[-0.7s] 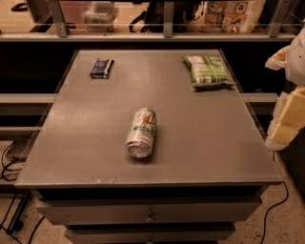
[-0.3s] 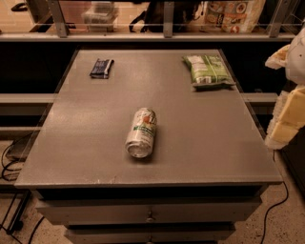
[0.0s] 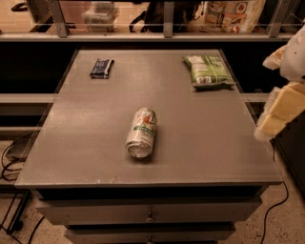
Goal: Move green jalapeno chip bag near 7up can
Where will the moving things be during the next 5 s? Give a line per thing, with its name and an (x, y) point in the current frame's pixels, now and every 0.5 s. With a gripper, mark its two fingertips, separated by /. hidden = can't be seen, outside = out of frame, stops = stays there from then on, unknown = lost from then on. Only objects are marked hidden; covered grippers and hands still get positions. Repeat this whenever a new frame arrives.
green jalapeno chip bag: (208, 71) (208, 71) (208, 71) (208, 71) (208, 71) (208, 71) (208, 71) (208, 71) (208, 71) (208, 70) (203, 65)
robot gripper with yellow fingers: (260, 136)/(260, 124) (238, 122)/(239, 111) (222, 108)/(224, 99) (213, 99)/(216, 91) (209, 95)/(212, 87) (198, 86)/(202, 78) (192, 81)/(197, 75) (191, 81)/(195, 74) (192, 81)/(195, 75) (194, 79)/(196, 75) (194, 72)/(195, 69)

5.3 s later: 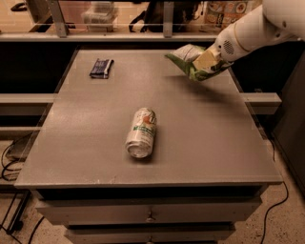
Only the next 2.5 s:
green jalapeno chip bag: (199, 62) (193, 64) (187, 66) (182, 74) (179, 96) (180, 109)
robot gripper with yellow fingers: (193, 66)/(195, 63) (190, 68)/(191, 65) (186, 70)/(187, 66) (182, 78)/(183, 74) (180, 99)/(181, 95) (178, 108)/(179, 99)

